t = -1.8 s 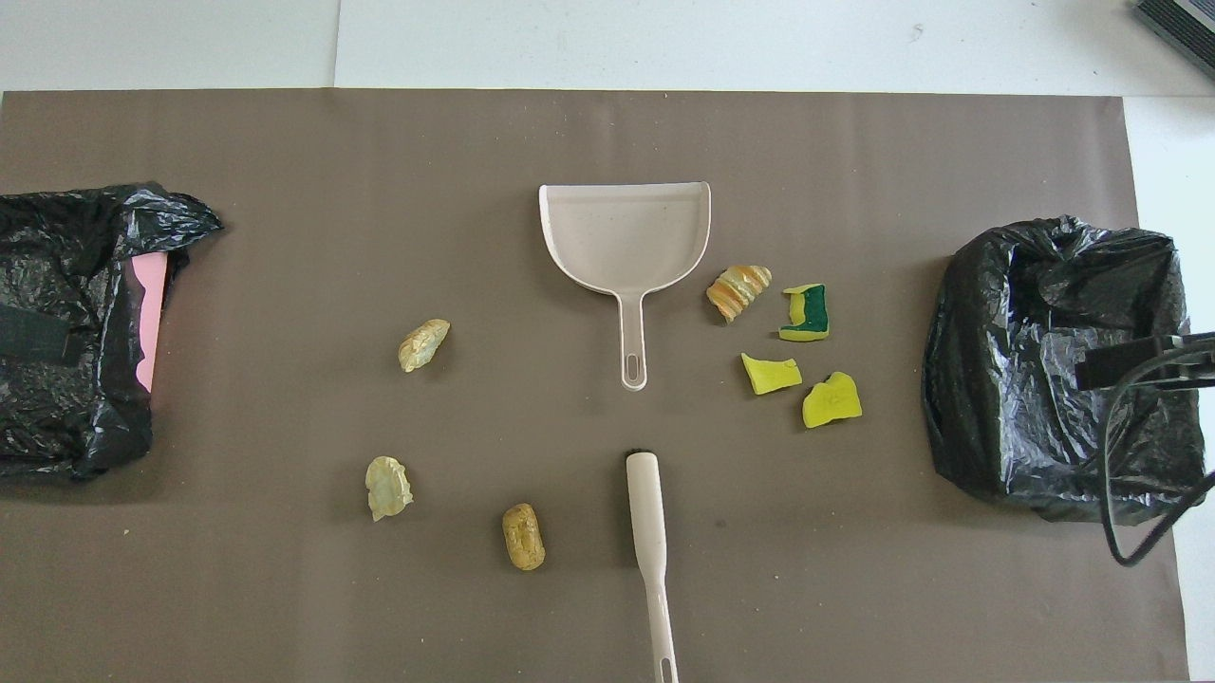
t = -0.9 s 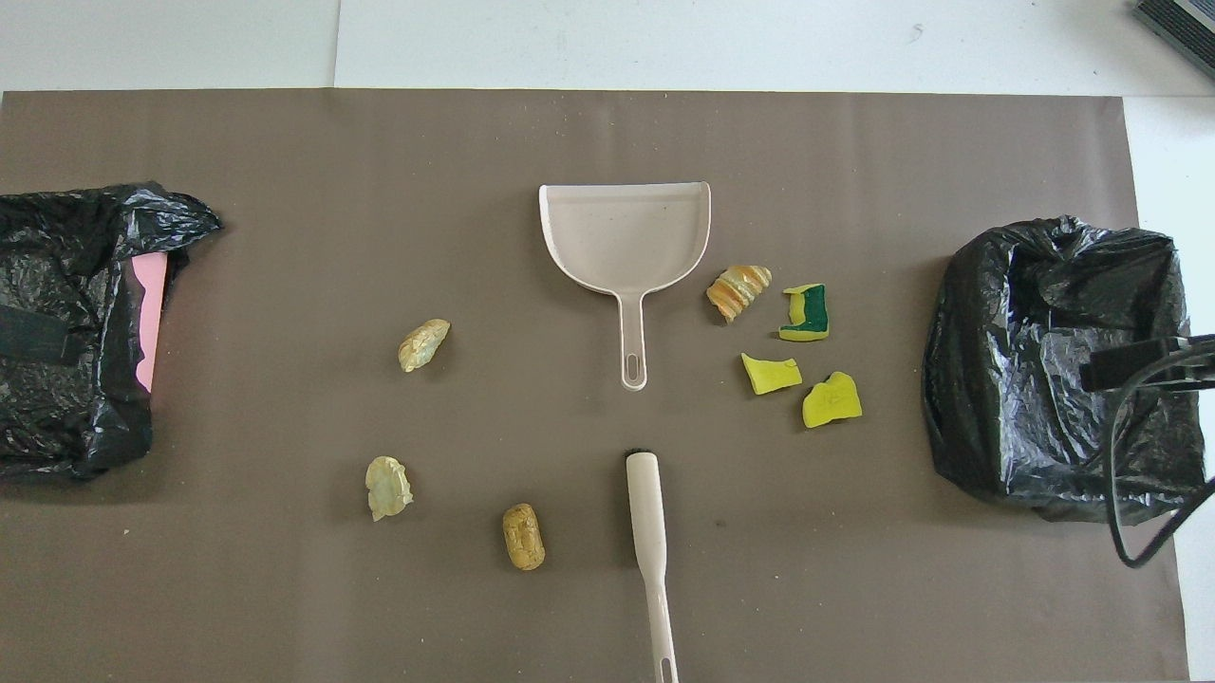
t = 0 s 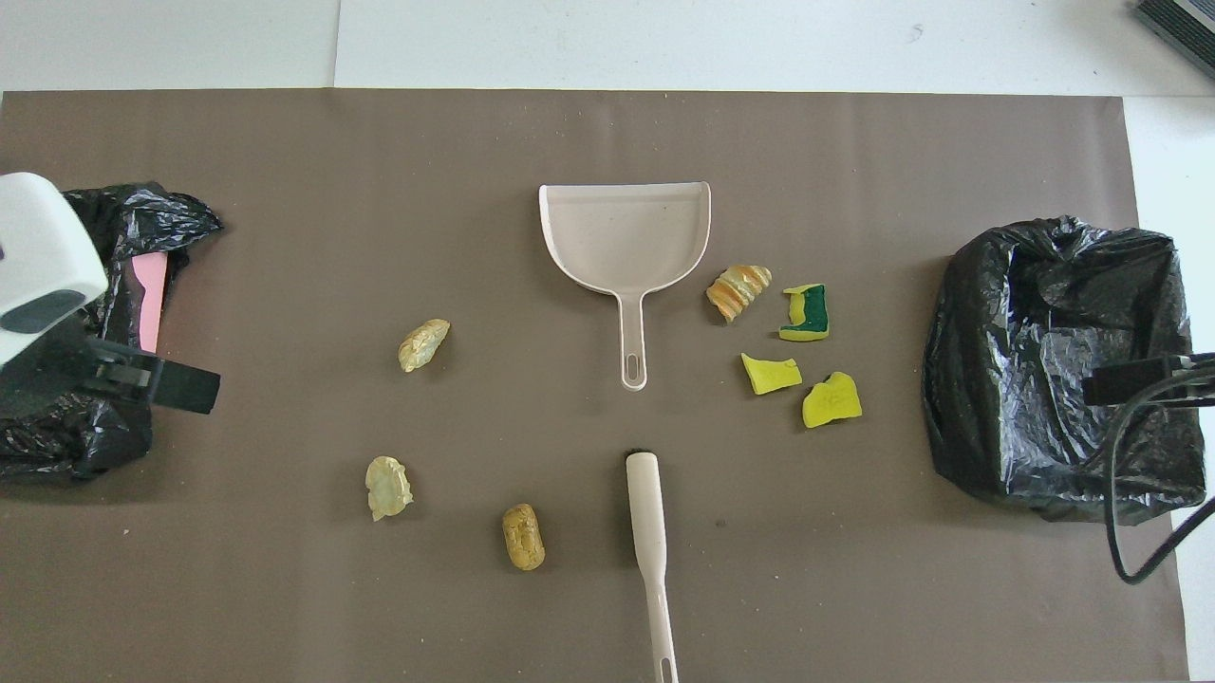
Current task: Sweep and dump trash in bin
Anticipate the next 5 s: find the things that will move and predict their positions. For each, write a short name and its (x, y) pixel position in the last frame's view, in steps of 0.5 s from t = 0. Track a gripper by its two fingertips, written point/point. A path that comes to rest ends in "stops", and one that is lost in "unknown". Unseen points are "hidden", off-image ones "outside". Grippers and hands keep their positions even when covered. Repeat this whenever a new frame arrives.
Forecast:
beige hand brush: (651, 565) (651, 565) (651, 565) (651, 565) (651, 565) (651, 565) (649, 565) (620, 580) (571, 605) (511, 590) (443, 544)
brown oblong nugget: (522, 537) (522, 537) (522, 537) (522, 537) (522, 537) (522, 537) (522, 537) (522, 537) (522, 537) (503, 516) (451, 471)
robot's left gripper: (204, 392)/(89, 369) (414, 501)/(311, 479) (565, 552)/(472, 539) (669, 588)/(588, 584) (686, 620)/(616, 616) (678, 624)/(618, 622) (664, 614)/(637, 613) (622, 642)/(602, 639) (554, 681)/(537, 671) (488, 647)/(471, 636) (433, 586)/(415, 578)
robot's right gripper: (1202, 387)/(1093, 390) (1201, 389)/(1091, 392) (1201, 388)/(1091, 391) (1199, 389)/(1090, 392) (1198, 389)/(1090, 392) (1198, 389)/(1089, 392) (1198, 389)/(1089, 393) (1198, 390)/(1089, 393) (1169, 384)/(1063, 390) (1035, 337)/(937, 345) (832, 291)/(749, 292)

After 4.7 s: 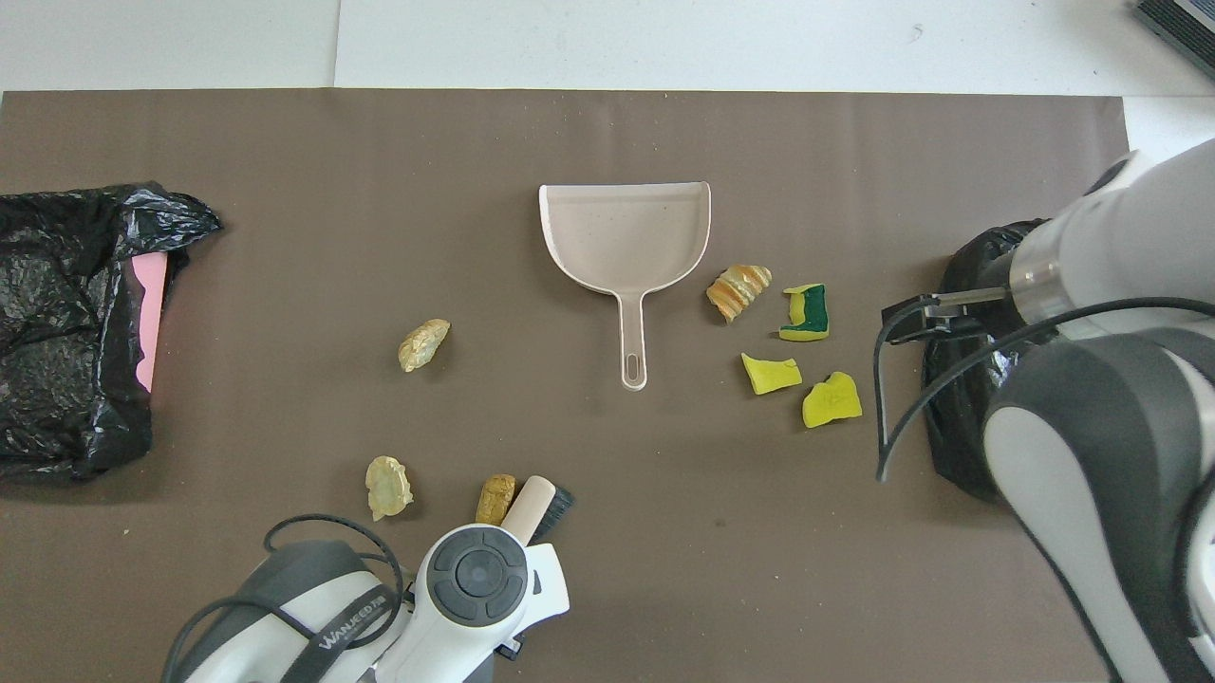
beige dustpan: (626, 258) (626, 258) (626, 258) (626, 258) (626, 258) (647, 263) (682, 284) (658, 386) (625, 439) (614, 445) (611, 446)
beige hand brush: (488, 579) (419, 525) (401, 525) (363, 543) (347, 564) (390, 549) (424, 520) (415, 508) (413, 502) (463, 516) (509, 522)
pale yellow food chunk: (387, 488) hidden hidden hidden (389, 486) (400, 475) (429, 449) (437, 436) (441, 431) (508, 444) (561, 459)
brown oblong nugget: (494, 505) (429, 453) hidden (429, 448) (429, 448) (436, 439) (457, 417) (467, 411) (471, 408) (500, 397) (518, 393)
robot's left gripper: (470, 628)/(452, 617) (413, 566)/(394, 558) (397, 568)/(377, 562) (383, 583)/(360, 589) (374, 598)/(353, 610) (433, 579)/(416, 593) (460, 549)/(442, 560) (434, 540)/(415, 547) (433, 538)/(413, 543) (471, 557)/(451, 557) (529, 575)/(509, 572)
robot's right gripper: (986, 325)/(892, 331) (773, 286)/(695, 286) (689, 303)/(617, 305) (675, 329)/(609, 334) (651, 344)/(621, 346) (668, 334)/(645, 340) (779, 358)/(761, 375) (772, 423)/(763, 447) (747, 454)/(741, 479) (726, 467)/(720, 491) (726, 467)/(720, 491)

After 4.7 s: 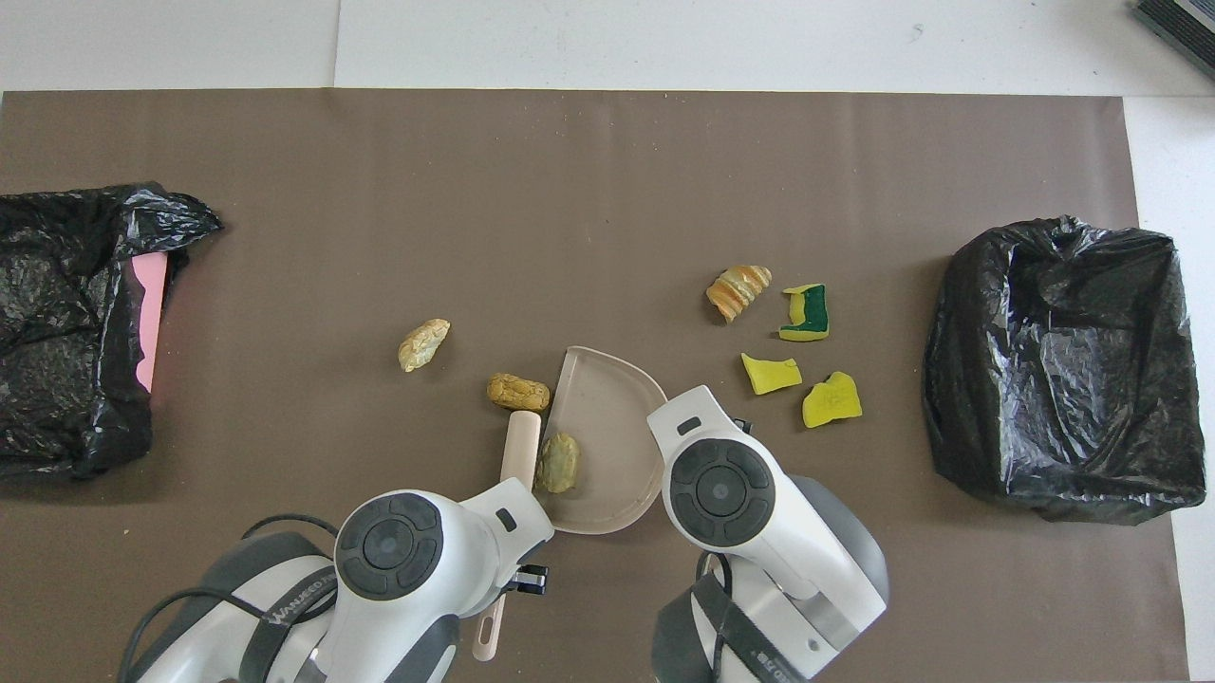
beige dustpan: (611, 446) (611, 446) (611, 446) (611, 446) (611, 446) (611, 446) (611, 446) (611, 446) (611, 443) (665, 421) (829, 357)
beige hand brush: (505, 531) (512, 513) (378, 393) (347, 361) (371, 370) (481, 441) (522, 464) (508, 461) (487, 466) (480, 488) (522, 555)
small oval bread piece: (423, 343) (423, 343) (423, 343) (423, 343) (430, 347) (536, 415) (566, 429) (570, 431) (570, 428) (618, 402) (770, 334)
pale yellow food chunk: (560, 461) (562, 457) (564, 459) (564, 459) (564, 459) (576, 478) (579, 486) (579, 488) (579, 485) (626, 461) (774, 400)
brown oblong nugget: (518, 393) (518, 393) (518, 393) (518, 393) (518, 393) (581, 430) (609, 443) (615, 446) (615, 443) (666, 421) (822, 360)
robot's left gripper: (512, 575)/(492, 572) (520, 559)/(498, 556) (387, 443)/(366, 440) (313, 383)/(294, 378) (358, 411)/(342, 404) (472, 485)/(457, 474) (515, 506)/(497, 500) (525, 497)/(505, 497) (494, 511)/(473, 511) (491, 524)/(470, 526) (542, 602)/(521, 605)
robot's right gripper: (726, 467)/(720, 491) (726, 467)/(720, 491) (726, 467)/(720, 491) (726, 467)/(720, 491) (726, 467)/(720, 491) (726, 467)/(720, 491) (727, 467)/(720, 491) (727, 467)/(720, 491) (727, 467)/(720, 491) (777, 453)/(769, 478) (979, 403)/(966, 429)

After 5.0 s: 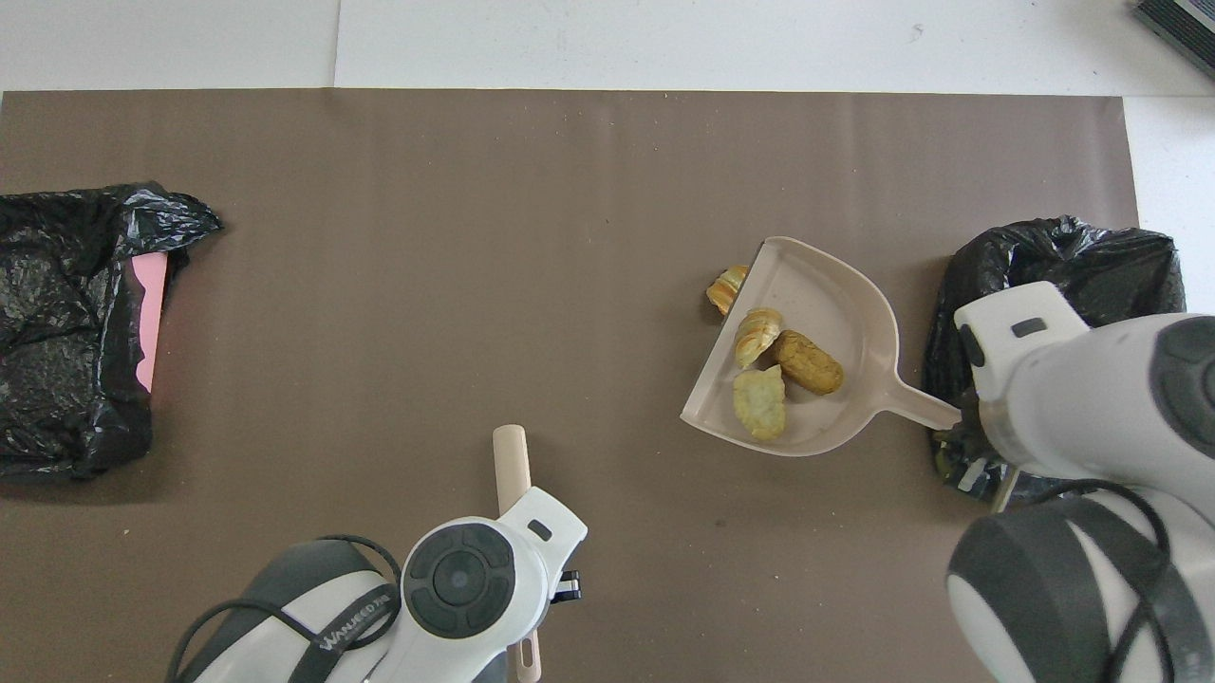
beige dustpan: (814, 359) (1043, 329) (1171, 350) (1177, 365) (1168, 392) (1182, 391) (1198, 388) (1072, 329) (926, 269) (783, 268) (683, 282)
beige hand brush: (518, 550) (570, 624) stops
small oval bread piece: (756, 336) (980, 304) (1127, 331) (1130, 352) (1107, 450) (1093, 454) (1080, 449) stops
pale yellow food chunk: (759, 402) (980, 374) (1129, 399) (1130, 418) (1064, 371) (1053, 370) stops
brown oblong nugget: (807, 362) (1030, 333) (1180, 356) (1181, 374) (1108, 414) (1093, 414) (1085, 410) stops
robot's left gripper: (538, 595)/(517, 598) (584, 680)/(564, 681) outside (601, 619)/(527, 628) (504, 472)/(418, 470) (292, 371)/(185, 356) (115, 346)/outside (64, 339)/outside (58, 370)/outside stops
robot's right gripper: (963, 407)/(950, 433) (1202, 389)/(1188, 417) outside outside outside outside outside outside (1055, 347)/(1032, 371) (851, 368)/(826, 382) (721, 382)/(696, 386)

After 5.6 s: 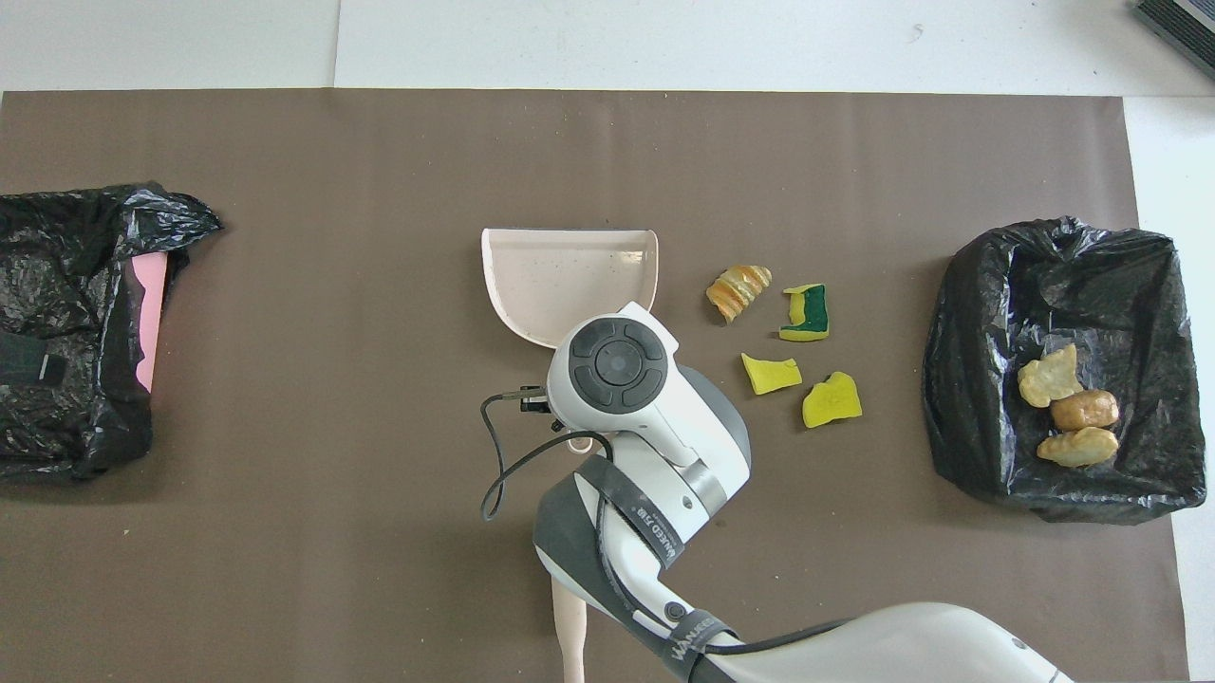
beige dustpan: (573, 304) (573, 305) (573, 305) (573, 305) (573, 305) (573, 305) (573, 305) (573, 305) (573, 308) (571, 319) (570, 359)
beige hand brush: (571, 628) (571, 628) (571, 628) (571, 628) (571, 628) (571, 628) (571, 628) (575, 628) (610, 608) (683, 573) (768, 490)
robot's left gripper: (51, 372)/outside (51, 372)/outside (62, 377)/outside (134, 358)/(10, 340) (419, 349)/(321, 335) (574, 374)/(494, 365) (602, 385)/(530, 380) (599, 388)/(529, 385) (581, 388)/(549, 387) (546, 403)/(524, 395) (497, 421)/(481, 402)
robot's right gripper: (587, 403)/(564, 403) (611, 395)/(547, 396) (634, 443)/(555, 448) (618, 603)/(537, 618) (623, 678)/outside outside outside outside outside (708, 654)/(685, 657) (789, 559)/(766, 562)

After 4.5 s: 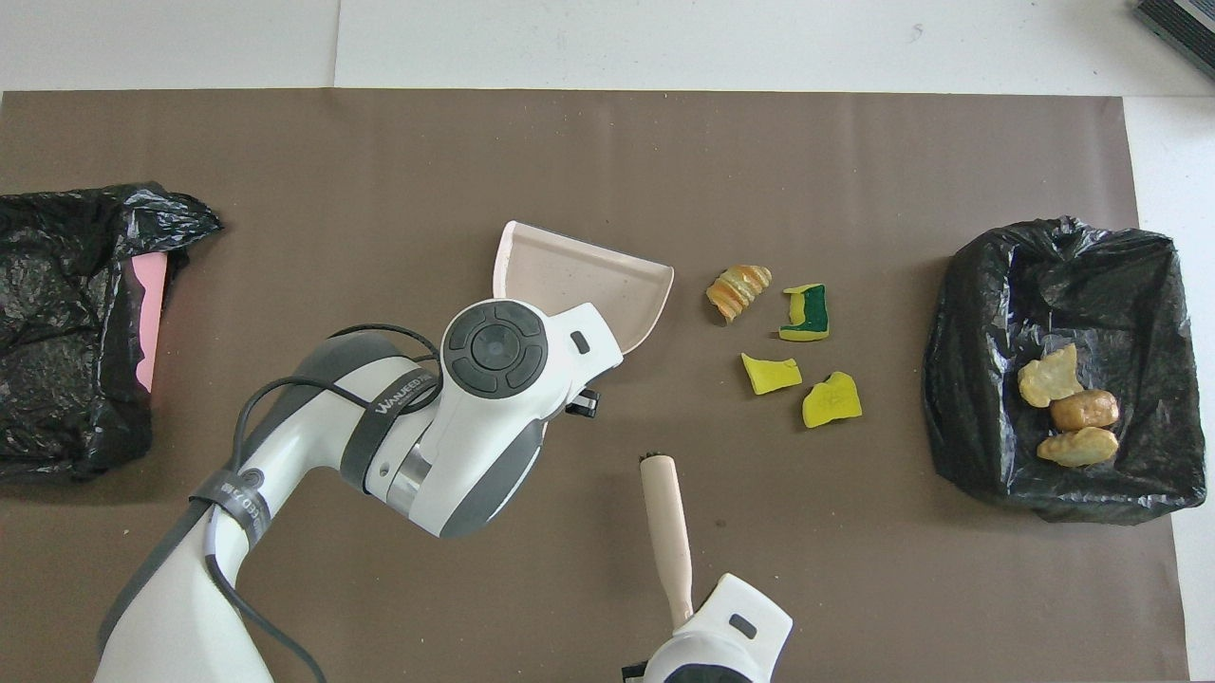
beige dustpan: (571, 315) (570, 356) (583, 376) (593, 385) (594, 393) (595, 399) stops
beige hand brush: (676, 581) (760, 498) (835, 411) (879, 345) (838, 351) (741, 394) (671, 425) (754, 423) (843, 415) (896, 435) (809, 456)
striped croissant piece: (738, 290) (738, 290) (738, 290) (738, 290) (737, 290) (653, 348) (588, 388) stops
green and yellow sponge piece: (805, 311) (805, 311) (805, 311) (805, 311) (786, 321) (700, 359) (627, 390) (710, 401) (753, 406) (754, 406) (677, 422)
small yellow sponge scrap: (771, 374) (771, 374) (771, 374) (771, 374) (771, 374) (658, 401) (573, 415) stops
chunky yellow sponge scrap: (832, 400) (832, 400) (832, 400) (832, 400) (832, 400) hidden hidden hidden (832, 400) (832, 400) (740, 403)
robot's left gripper: (554, 398)/(531, 392) (497, 420)/(480, 401) (515, 434)/(501, 414) (513, 435)/(501, 413) (512, 440)/(501, 419) (514, 451)/(503, 430) stops
robot's right gripper: (701, 660)/(678, 664) (781, 568)/(758, 571) (865, 478)/(843, 482) (906, 396)/(885, 402) (880, 397)/(860, 405) (772, 445)/(754, 452) (685, 483)/(667, 489) (790, 477)/(769, 479) (861, 474)/(839, 477) (935, 494)/(913, 497) (838, 517)/(819, 520)

